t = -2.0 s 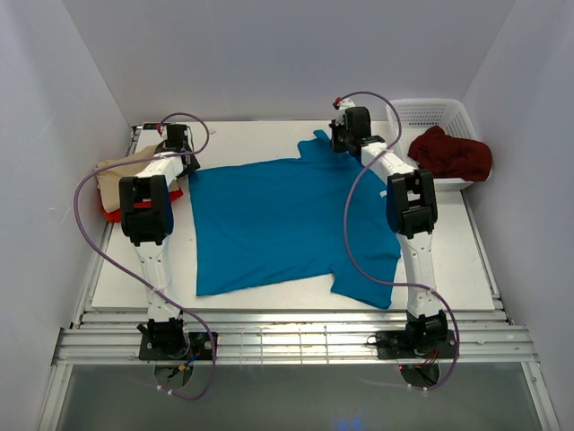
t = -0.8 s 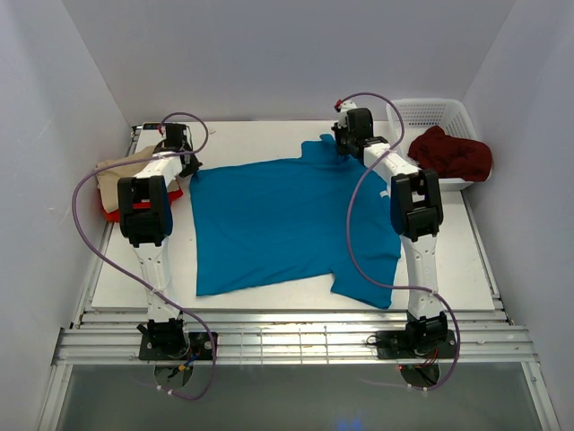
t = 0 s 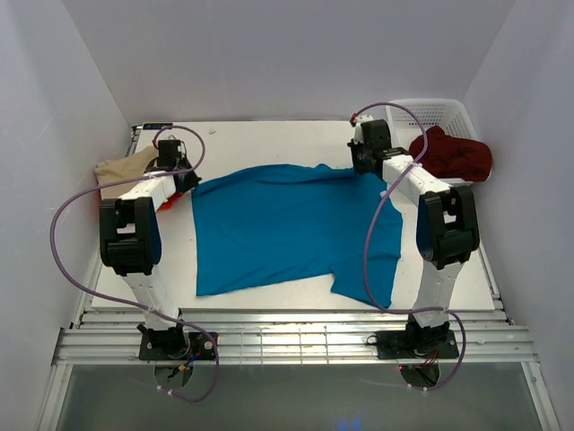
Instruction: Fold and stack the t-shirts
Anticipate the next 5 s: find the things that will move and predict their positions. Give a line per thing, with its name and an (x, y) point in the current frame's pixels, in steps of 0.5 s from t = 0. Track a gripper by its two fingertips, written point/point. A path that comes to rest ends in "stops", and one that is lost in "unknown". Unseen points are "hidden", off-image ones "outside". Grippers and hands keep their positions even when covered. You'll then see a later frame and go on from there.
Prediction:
teal t-shirt: (300, 229) (300, 237) (300, 241) (300, 241) (300, 241) (300, 241) (301, 231) (299, 220) stops
robot's left gripper: (197, 184)/(197, 184) (195, 192)/(195, 192) (193, 205)/(193, 205) (186, 218)/(194, 214) (197, 197)/(197, 197) (208, 207)/(208, 207) (207, 202)/(207, 202) (204, 191)/(204, 191) stops
robot's right gripper: (358, 166)/(358, 166) (371, 169)/(371, 169) (375, 192)/(375, 192) (376, 215)/(386, 213) (367, 189)/(369, 189) (365, 183)/(365, 182) (360, 175)/(360, 175) (352, 166)/(357, 166) (328, 149)/(335, 148) (322, 166)/(330, 165) (322, 179)/(324, 179)

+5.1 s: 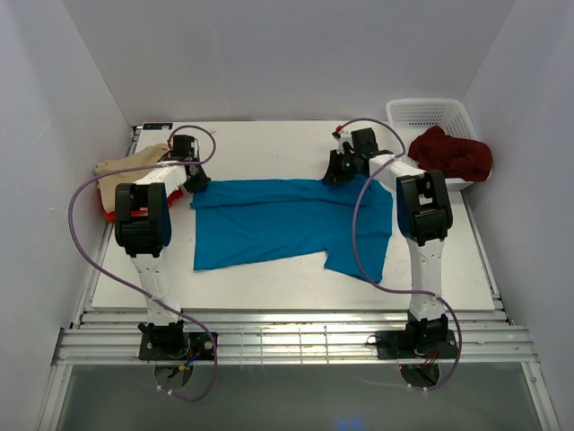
teal t-shirt: (298, 220) (296, 222) (296, 222) (297, 222) (297, 222) (297, 221) (296, 216) (294, 208) stops
robot's left gripper: (204, 188)/(204, 188) (204, 188)/(204, 188) (204, 190)/(204, 190) (203, 192)/(203, 192) (202, 193)/(202, 193) (200, 195)/(200, 195) (198, 183)/(198, 183) (198, 176)/(198, 176) (195, 154)/(200, 152) (259, 154)/(265, 153) (272, 164)/(278, 163)
robot's right gripper: (323, 182)/(324, 182) (323, 179)/(324, 179) (322, 186)/(327, 184) (327, 154)/(335, 152) (348, 164)/(348, 164) (365, 174)/(365, 174) (373, 173)/(374, 173) (371, 168)/(374, 168) (363, 143)/(370, 144) (360, 173)/(368, 174) (359, 182)/(364, 183)

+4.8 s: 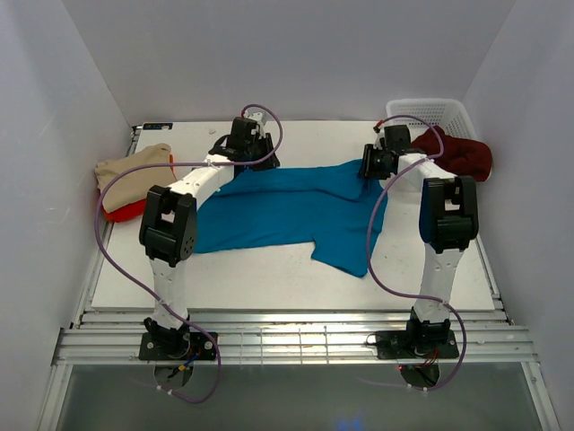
robot's left gripper: (273, 165)/(279, 164) (272, 164)/(278, 163) (273, 165)/(278, 164) (272, 168)/(278, 168) (272, 172)/(277, 171) (274, 178)/(279, 177) (274, 182)/(279, 181) (271, 194)/(276, 193) stops
robot's right gripper: (358, 176)/(366, 177) (361, 184)/(361, 185) (360, 177)/(361, 177) (359, 179)/(362, 178) (359, 183)/(360, 183) (355, 217)/(355, 217) (353, 224)/(361, 222) (333, 193)/(341, 192) (331, 192)/(336, 191) (329, 197)/(336, 196) (333, 197)/(334, 196)

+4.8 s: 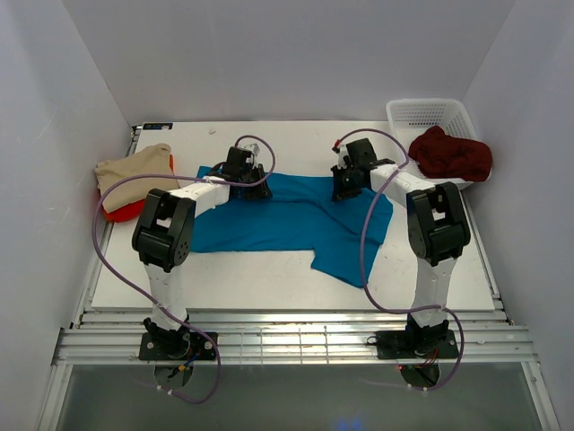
teal t-shirt: (296, 218) (296, 218) (296, 219) (295, 218) (295, 218) (295, 216) (294, 207) (293, 199) stops
robot's left gripper: (267, 197)/(272, 195) (267, 196)/(272, 195) (267, 196)/(272, 195) (247, 187)/(248, 186) (224, 180)/(224, 180) (224, 187)/(224, 187) (217, 181)/(217, 181) (221, 166)/(223, 165) (229, 159)/(236, 157) (230, 165)/(237, 162) (230, 169)/(238, 166)
robot's right gripper: (334, 199)/(334, 199) (329, 202)/(329, 202) (319, 228)/(325, 226) (341, 185)/(341, 185) (359, 185)/(360, 185) (368, 188)/(368, 188) (367, 174)/(367, 174) (366, 166)/(372, 167) (334, 173)/(340, 172) (323, 189)/(330, 188) (316, 197)/(325, 196)

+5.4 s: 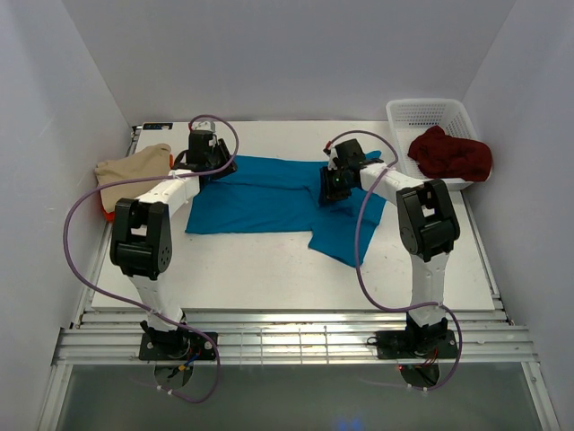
robot's left gripper: (228, 169)/(237, 166) (228, 171)/(236, 168) (229, 171)/(238, 168) (230, 174)/(238, 171) (231, 176)/(239, 173) (232, 176)/(240, 173) (232, 182)/(240, 179) (232, 181)/(240, 178) (232, 181)/(240, 178) (232, 180)/(240, 177) (214, 179)/(222, 176)
robot's right gripper: (320, 202)/(326, 201) (315, 199)/(321, 198) (316, 196)/(317, 196) (306, 209)/(306, 209) (291, 222)/(310, 214) (314, 190)/(314, 190) (327, 200)/(327, 199) (330, 200)/(330, 200) (325, 209)/(325, 208) (322, 204)/(323, 204) (361, 188)/(361, 188)

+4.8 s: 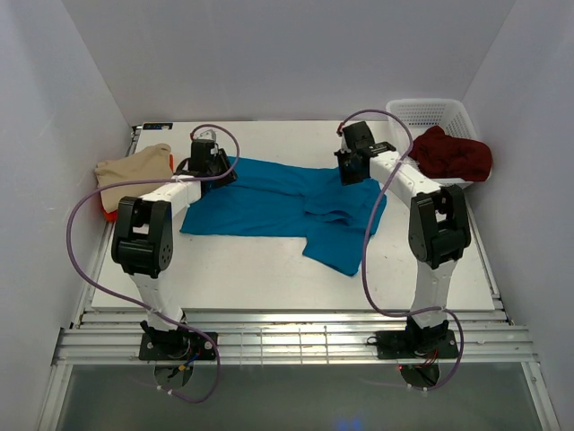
teal t-shirt: (289, 203) (290, 203) (296, 197) (298, 190) (299, 189) (299, 189) (299, 189) (299, 189) (299, 189) (297, 189) (296, 184)
robot's left gripper: (227, 179)/(235, 176) (205, 183)/(213, 179) (208, 184)/(216, 180) (213, 177)/(221, 173) (200, 150)/(209, 146) (195, 225)/(204, 222) (194, 225)/(204, 222) (194, 225)/(203, 222) (194, 225)/(203, 222) (198, 222)/(198, 222) (198, 201)/(198, 201)
robot's right gripper: (345, 183)/(345, 183) (366, 188)/(367, 188) (376, 185)/(376, 185) (372, 173)/(374, 173) (359, 144)/(378, 142) (345, 231)/(361, 229) (348, 242)/(364, 240) (353, 256)/(363, 255) (355, 255)/(360, 255) (357, 244)/(358, 244) (349, 204)/(349, 204)

